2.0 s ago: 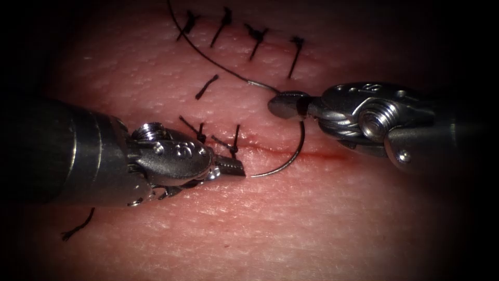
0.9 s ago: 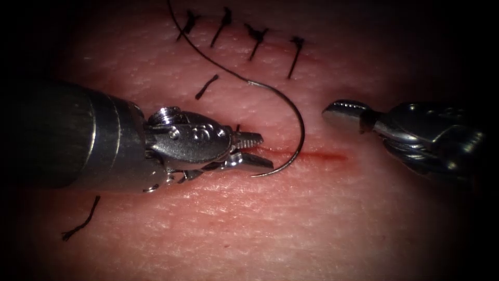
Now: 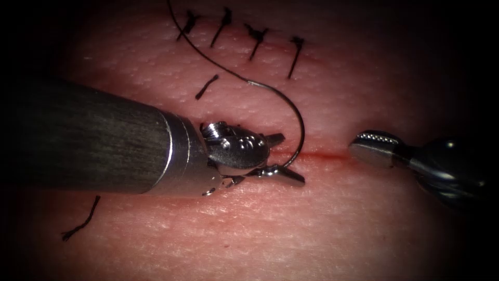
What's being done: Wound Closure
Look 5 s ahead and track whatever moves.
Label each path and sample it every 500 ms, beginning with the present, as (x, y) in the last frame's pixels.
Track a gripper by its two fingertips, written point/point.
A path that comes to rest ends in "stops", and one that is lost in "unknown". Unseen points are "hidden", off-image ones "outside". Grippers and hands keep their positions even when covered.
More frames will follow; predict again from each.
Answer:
curved suture needle with thread: (290, 129) (289, 128) (309, 119) (300, 113) (293, 116) (287, 121) (300, 129) (309, 129) (311, 129) (316, 128) (328, 132)
left gripper: (284, 137)/(304, 182) (286, 147)/(301, 181) (298, 162)/(300, 173) (286, 161)/(290, 173) (271, 167)/(277, 183) (256, 175)/(263, 193) (266, 183)/(273, 201) (273, 186)/(280, 205) (275, 187)/(283, 207) (280, 185)/(286, 206) (231, 137)/(279, 231)
right gripper: (349, 148)/(353, 139) (355, 161)/(360, 152) (362, 169)/(366, 161) (350, 165)/(378, 133) (336, 147)/(370, 113) (322, 133)/(362, 101) (298, 123)/(340, 93) (284, 114)/(327, 84) (286, 100)/(320, 76) (293, 92)/(315, 78) (311, 76)/(327, 65)

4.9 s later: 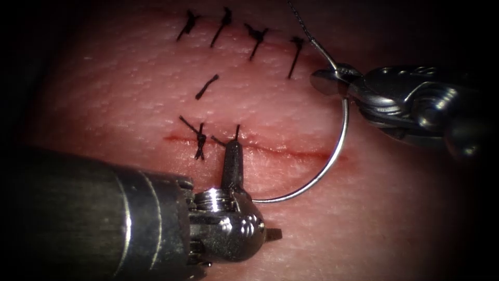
curved suture needle with thread: (327, 135) (329, 121) (322, 124) (310, 137) (298, 151) (282, 159) (265, 159) (252, 152) (248, 150) (249, 155) (255, 160)
left gripper: (234, 141)/(281, 233) (221, 120)/(268, 222) (228, 113)/(271, 211) (249, 117)/(285, 200) (270, 120)/(299, 189) (283, 129)/(309, 190) (292, 147)/(301, 174) (286, 141)/(290, 152) (281, 135)/(285, 146) (282, 140)/(286, 149) (288, 139)/(292, 151)
right gripper: (310, 80)/(327, 69) (314, 62)/(325, 53) (307, 62)/(315, 51) (295, 74)/(301, 59) (282, 86)/(286, 68) (263, 94)/(267, 75) (253, 98)/(257, 77) (259, 90)/(278, 49) (255, 98)/(282, 44) (239, 121)/(261, 69) (238, 114)/(262, 62)

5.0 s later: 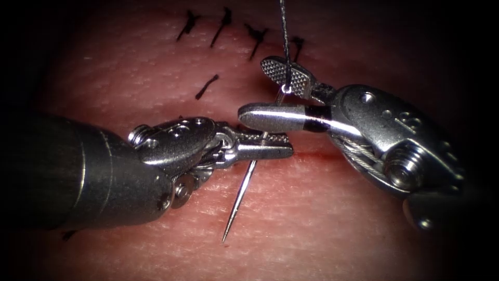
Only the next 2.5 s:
curved suture needle with thread: (255, 160) (257, 160) (263, 155) (281, 153) (298, 159) (315, 168)
left gripper: (288, 139)/(292, 151) (291, 138)/(294, 151) (270, 123)/(299, 165) (224, 104)/(247, 162) (189, 108)/(199, 181) (189, 121)/(200, 183)
right gripper: (238, 114)/(262, 62) (242, 101)/(251, 81) (247, 99)/(253, 82) (267, 97)/(274, 81) (283, 106)/(289, 91) (298, 119)/(302, 105)

